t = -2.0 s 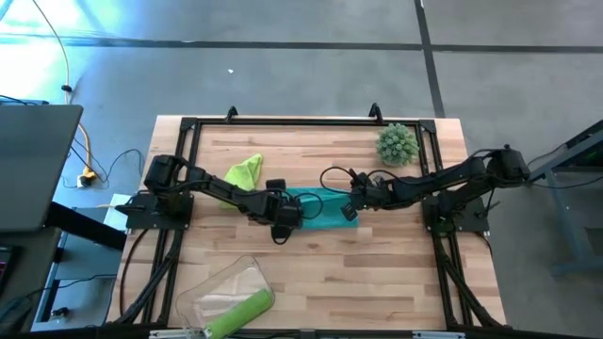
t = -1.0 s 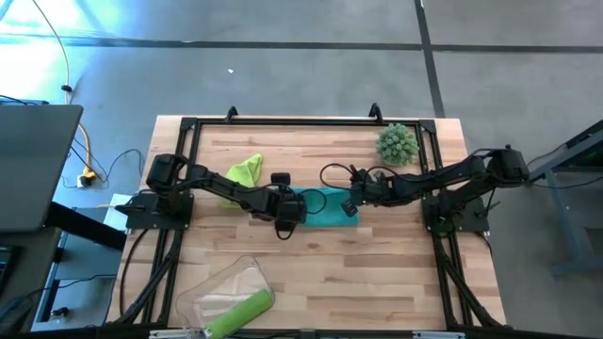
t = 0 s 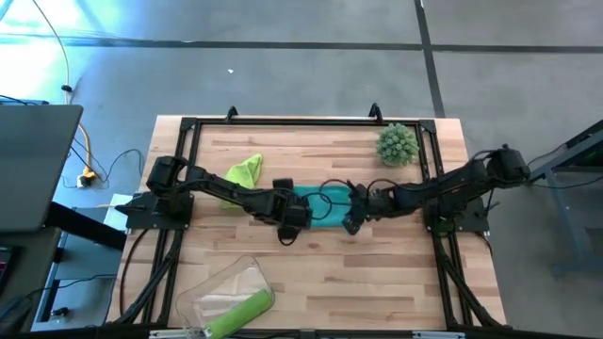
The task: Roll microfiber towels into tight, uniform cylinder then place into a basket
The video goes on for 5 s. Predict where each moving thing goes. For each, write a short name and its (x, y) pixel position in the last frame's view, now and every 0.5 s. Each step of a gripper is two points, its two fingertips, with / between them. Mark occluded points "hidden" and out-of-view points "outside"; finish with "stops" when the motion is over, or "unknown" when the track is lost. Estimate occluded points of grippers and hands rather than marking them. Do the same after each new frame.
robot's left gripper: (293, 201)/(294, 209) (283, 223)/(283, 230) (289, 238)/(289, 245) (291, 205)/(292, 212) (277, 217)/(279, 224) (293, 239)/(293, 246) (289, 240)/(286, 248) (294, 240)/(287, 247) (299, 216)/(295, 225) (299, 227)/(295, 236) (312, 238)/(307, 246)
robot's right gripper: (344, 214)/(349, 209) (346, 220)/(352, 215) (349, 200)/(354, 194) (335, 210)/(340, 205) (338, 204)/(344, 199) (333, 204)/(337, 197) (334, 244)/(335, 235) (333, 261)/(330, 249) (329, 236)/(329, 226) (337, 227)/(336, 217) (346, 242)/(342, 231)

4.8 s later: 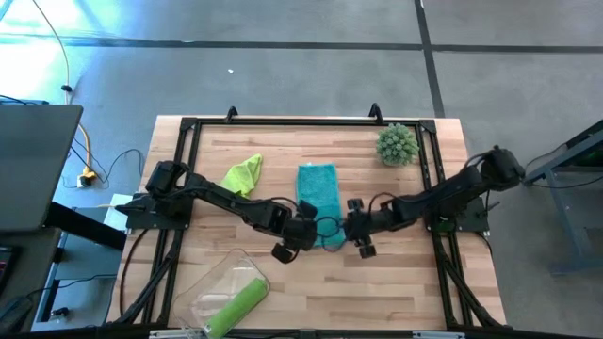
robot's left gripper: (310, 233)/(304, 242) (310, 242)/(304, 251) (306, 243)/(301, 251) (305, 242)/(301, 251) (304, 245)/(302, 250) (306, 248)/(305, 248) (304, 234)/(304, 234) (304, 228)/(304, 228) (304, 229)/(305, 229) (303, 225)/(303, 227) (300, 223)/(301, 232)
robot's right gripper: (343, 238)/(341, 227) (345, 244)/(341, 234) (347, 249)/(342, 239) (341, 242)/(337, 232) (341, 240)/(340, 239) (338, 241)/(338, 241) (335, 228)/(335, 228) (336, 225)/(337, 225) (335, 235)/(336, 229) (332, 226)/(333, 220) (331, 226)/(333, 220)

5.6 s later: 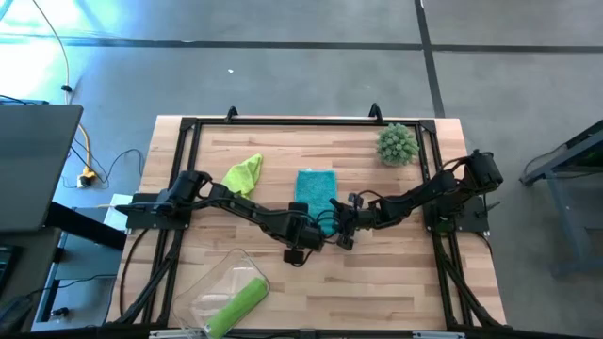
teal microfiber towel: (316, 202) (320, 206) (320, 207) (317, 211) (318, 217) (322, 214) (324, 212) (325, 209) stops
robot's left gripper: (303, 226)/(302, 235) (302, 232)/(301, 237) (301, 234)/(301, 238) (300, 239)/(300, 243) (299, 248)/(299, 248) (301, 233)/(301, 233) (302, 226)/(302, 226) stops
robot's right gripper: (332, 226)/(333, 220) (337, 241)/(337, 234) (334, 243)/(334, 231) (335, 241)/(336, 235) (335, 248)/(335, 247) (335, 247)/(335, 247) (335, 243)/(335, 243) (346, 244)/(347, 238) (336, 254)/(334, 245) (333, 246)/(332, 238) (333, 236)/(335, 227)

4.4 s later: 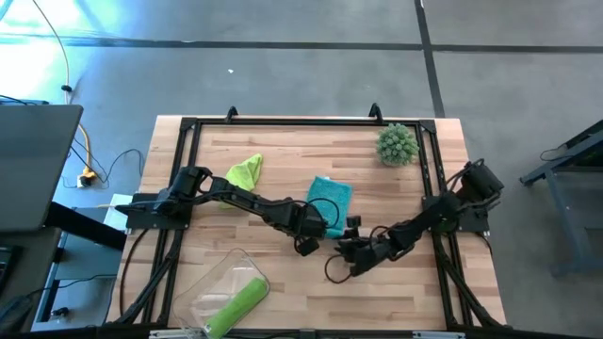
robot's left gripper: (301, 228)/(301, 228) (301, 228)/(301, 228) (301, 225)/(302, 227) (286, 214)/(286, 219) (275, 205)/(275, 207) (291, 222)/(290, 229) (301, 216)/(300, 224) (304, 211)/(303, 219) (304, 212)/(302, 220) (306, 205)/(305, 214) (306, 219)/(305, 227)
robot's right gripper: (333, 247)/(332, 239) (333, 236)/(333, 228) (336, 237)/(339, 227) (337, 238)/(340, 230) (337, 235)/(341, 228) (329, 230)/(334, 224) stops

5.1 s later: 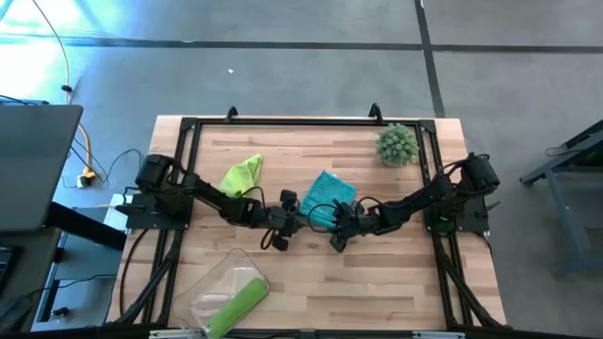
teal microfiber towel: (327, 201) (328, 201) (320, 207) (316, 210) (317, 210) (317, 210) (317, 210) (317, 210) (317, 211) (316, 213) (316, 216)
robot's left gripper: (306, 217)/(305, 225) (305, 206)/(304, 214) (300, 230)/(300, 231) (302, 237)/(302, 238) (304, 236)/(304, 237) (304, 236)/(305, 236) (305, 236)/(305, 236) (305, 234)/(306, 236) (307, 222)/(308, 227) (305, 228)/(303, 235) (304, 232)/(301, 242)
robot's right gripper: (328, 231)/(333, 224) (328, 231)/(332, 224) (327, 232)/(331, 224) (336, 249)/(334, 239) (334, 241)/(333, 232) (332, 236)/(332, 227) (333, 234)/(332, 225) (334, 231)/(336, 222) (337, 227)/(338, 223) (335, 229)/(335, 229) (332, 234)/(332, 233)

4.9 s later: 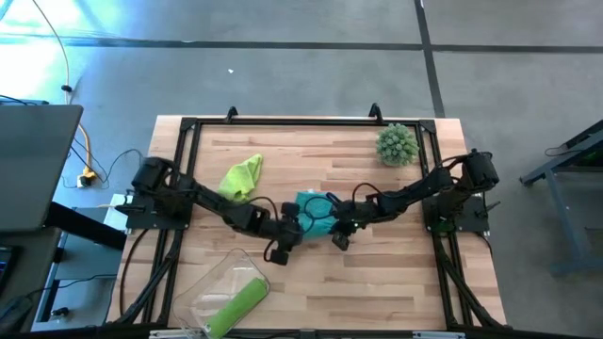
teal microfiber towel: (316, 215) (316, 220) (317, 226) (314, 228) (314, 228) (313, 228) (313, 229) (314, 229) (315, 228) (315, 234) (314, 241)
robot's left gripper: (304, 231)/(301, 241) (303, 223)/(303, 232) (300, 246)/(300, 247) (300, 247)/(300, 248) (300, 247)/(300, 248) (299, 245)/(299, 248) (293, 229)/(292, 235) (298, 241)/(295, 251) (302, 231)/(299, 241) (299, 238)/(298, 245) (294, 253)/(294, 253)
robot's right gripper: (332, 234)/(332, 234) (331, 235)/(332, 234) (339, 241)/(339, 235) (335, 252)/(334, 246) (329, 252)/(327, 240) (330, 245)/(330, 244) (329, 251)/(329, 251) (329, 250)/(329, 250) (328, 250)/(328, 250) (330, 249)/(330, 247) (339, 263)/(336, 256)

